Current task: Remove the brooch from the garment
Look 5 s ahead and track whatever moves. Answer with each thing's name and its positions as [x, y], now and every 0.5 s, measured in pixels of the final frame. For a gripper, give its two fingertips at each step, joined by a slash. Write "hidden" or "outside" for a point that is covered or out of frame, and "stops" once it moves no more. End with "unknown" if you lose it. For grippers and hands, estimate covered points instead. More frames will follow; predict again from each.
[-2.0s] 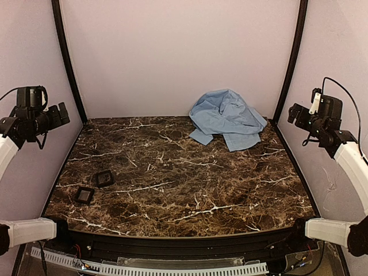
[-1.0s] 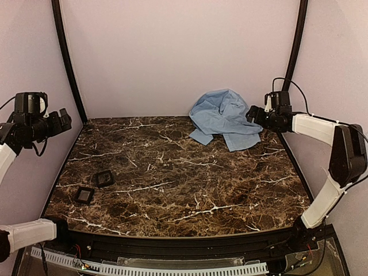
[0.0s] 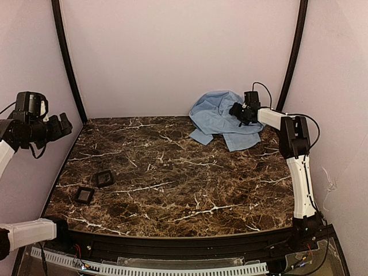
light blue shirt: [226, 120] [224, 125] [223, 130] [206, 135] [188, 141] [190, 151] [193, 162] [194, 168] [194, 168] [192, 171] [184, 179]
left gripper: [64, 113]/[56, 116] [75, 121]/[60, 116] [88, 119]/[73, 111] [99, 114]/[83, 106] [109, 110]/[91, 103] [108, 115]/[91, 106] [108, 119]/[92, 110] [107, 123]/[92, 113] [107, 126]/[92, 117] [106, 130]/[91, 120] [105, 133]/[89, 122]
right gripper: [230, 113]/[232, 110] [231, 119]/[232, 117] [224, 99]/[225, 96] [206, 85]/[207, 82] [188, 79]/[189, 76] [181, 93]/[188, 88] [175, 108]/[187, 101] [173, 123]/[187, 115] [180, 142]/[190, 132] [173, 164]/[180, 156] [139, 195]/[141, 192]

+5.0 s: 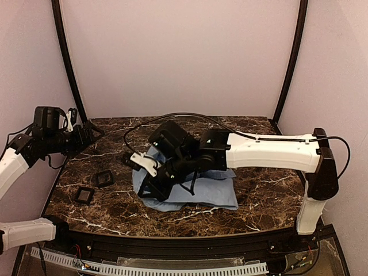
light blue shirt: [184, 179] [184, 186] [184, 186] [184, 186] [192, 171] [198, 155] [197, 171] [197, 174] stops
yellow and red flower brooch with white back: hidden hidden hidden hidden hidden [182, 135] [180, 151] [179, 154] stops
left gripper: [105, 133]/[89, 122] [116, 145]/[100, 133] [157, 156]/[149, 141] [169, 178]/[172, 162] [148, 157]/[150, 149] [130, 140]/[130, 137] [138, 158]/[133, 145] [160, 157]/[156, 143] [158, 163]/[157, 148] [154, 169]/[155, 154] [147, 174]/[149, 171]
right gripper: [138, 195]/[140, 193] [148, 174]/[162, 160] [197, 157]/[203, 141] [191, 167]/[196, 151] [214, 137]/[217, 129] [240, 112]/[241, 108] [233, 150]/[234, 135] [200, 153]/[204, 140] [196, 160]/[199, 150] [196, 170]/[196, 162] [203, 182]/[200, 176]

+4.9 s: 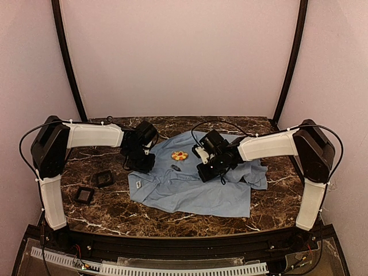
light blue shirt: [198, 174] [203, 182] [204, 182] [204, 182] [205, 182] [207, 181] [203, 182] stops
yellow and red flower brooch with white back: [179, 155] [185, 163] hidden hidden hidden hidden hidden hidden hidden hidden hidden
small dark brooch: [176, 168] [180, 175] hidden hidden hidden hidden hidden hidden hidden hidden hidden
left gripper: [147, 173]/[149, 170] [145, 178]/[148, 175] [147, 167]/[147, 164] [145, 165]/[144, 162] [144, 165]/[143, 162] [160, 146]/[152, 134] [168, 145]/[157, 131] [168, 156]/[160, 143] [167, 159]/[161, 149] [165, 160]/[162, 154] [163, 160]/[163, 158]
right gripper: [203, 182]/[201, 176] [204, 183]/[197, 177] [181, 181]/[175, 173] [175, 180]/[171, 173] [177, 176]/[175, 173] [177, 150]/[177, 147] [172, 147]/[173, 145] [171, 149]/[172, 147] [172, 151]/[173, 149] [173, 153]/[173, 151] [174, 155]/[174, 152]

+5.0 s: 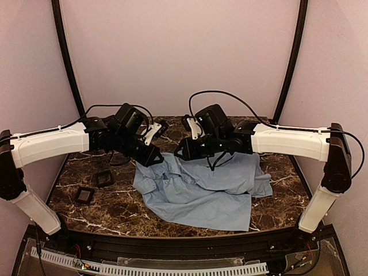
yellow and red flower brooch with white back: hidden hidden hidden [180, 149] [178, 144] [178, 142] [177, 139] [174, 138] [172, 139] [169, 141] hidden
left gripper: [163, 160]/[163, 158] [164, 160]/[163, 158] [164, 162]/[162, 155] [165, 158]/[159, 146] [168, 147]/[160, 135] [171, 146]/[162, 133] [173, 145]/[165, 133] [170, 146]/[168, 141] [170, 146]/[169, 143] [171, 147]/[170, 144] [171, 152]/[170, 150]
right gripper: [174, 155]/[174, 152] [174, 155]/[174, 152] [176, 152]/[177, 150] [178, 144]/[179, 142] [177, 139]/[178, 138] [177, 137]/[177, 135] [176, 135]/[177, 133] [173, 133]/[174, 131] [174, 142]/[172, 135] [175, 151]/[170, 139] [183, 147]/[181, 140]

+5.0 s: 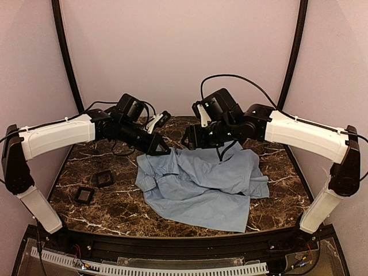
yellow and red flower brooch with white back: hidden [177, 156] [177, 157] [178, 159] [179, 159] [179, 159] [183, 145] [185, 133] [189, 131] [187, 131] [185, 133]
left gripper: [171, 153]/[170, 151] [175, 163]/[175, 161] [175, 166]/[175, 163] [175, 167]/[175, 165] [176, 167]/[176, 165] [176, 166]/[176, 164] [179, 157]/[175, 147] [177, 137]/[167, 124] [181, 135]/[176, 129] [182, 137]/[181, 134] [182, 140]/[181, 137]
right gripper: [184, 147]/[182, 140] [181, 151]/[180, 145] [181, 152]/[181, 146] [179, 155]/[179, 150] [178, 157]/[179, 153] [178, 157]/[178, 154] [183, 143]/[183, 141] [186, 132]/[186, 130] [190, 129]/[191, 127] [188, 130]/[189, 128] [186, 132]/[186, 129]

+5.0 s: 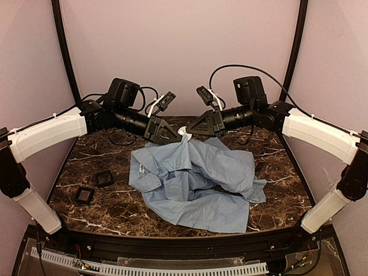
right gripper: [186, 132]/[186, 129] [184, 132]/[185, 130] [185, 141]/[186, 138] [186, 140]/[186, 137] [186, 139]/[186, 136] [185, 135]/[186, 132] stops

